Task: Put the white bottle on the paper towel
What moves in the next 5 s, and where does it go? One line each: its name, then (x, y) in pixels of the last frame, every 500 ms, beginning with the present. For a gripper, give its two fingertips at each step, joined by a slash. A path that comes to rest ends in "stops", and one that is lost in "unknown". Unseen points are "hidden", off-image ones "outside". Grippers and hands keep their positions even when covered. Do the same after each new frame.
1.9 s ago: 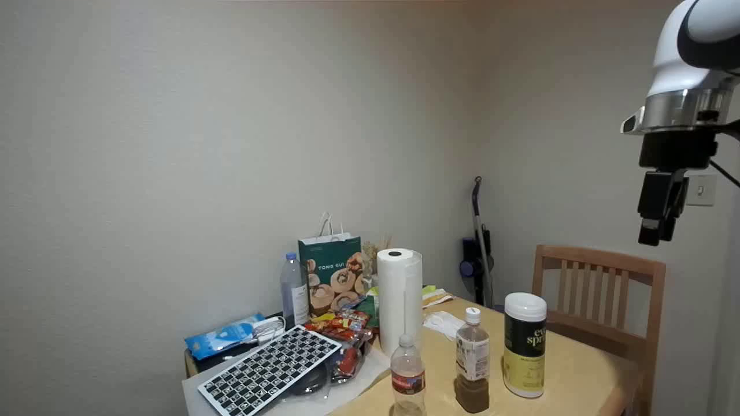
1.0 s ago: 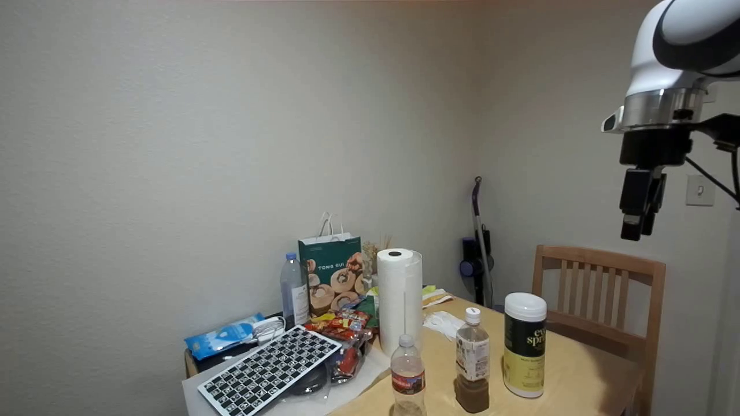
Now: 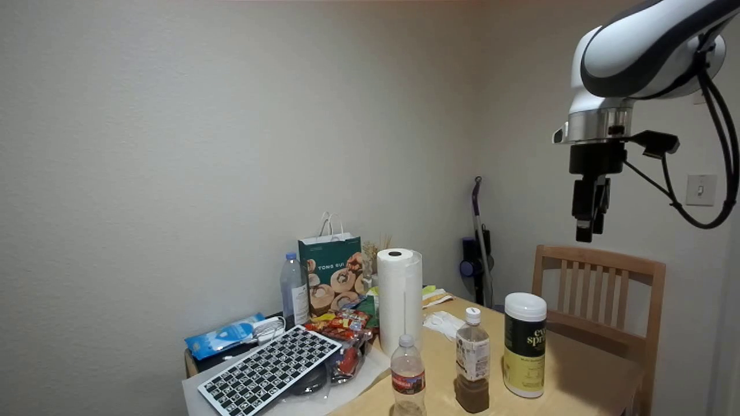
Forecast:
white wipes canister with green and yellow label: (525, 346) (525, 346) (525, 346) (525, 346) (525, 346) (525, 346) (525, 346) (524, 347) (522, 349) (521, 345) (506, 296)
gripper: (596, 234)/(585, 242) (574, 252)/(560, 262) (570, 262)/(556, 273) (566, 280)/(549, 288) (553, 288)/(538, 298) (548, 292)/(532, 304) (540, 297)/(524, 311) (540, 300)/(524, 314) (544, 313)/(531, 325) (543, 312)/(529, 324) (531, 273)/(515, 282)

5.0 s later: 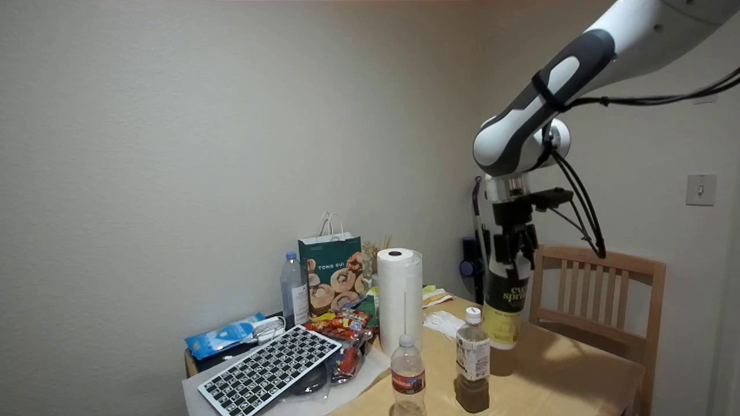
white wipes canister with green and yellow label: (506, 296) (506, 276) (479, 256) (445, 222) (443, 224) (426, 198) (400, 191) (394, 201) (395, 213) (394, 213) (400, 209)
gripper: (531, 273)/(515, 282) (533, 250)/(518, 259) (507, 230)/(494, 240) (464, 191)/(455, 203) (463, 195)/(454, 207) (449, 164)/(440, 178) (417, 163)/(409, 174) (413, 172)/(404, 180) (414, 184)/(405, 192) (413, 184)/(404, 192) (418, 179)/(409, 188)

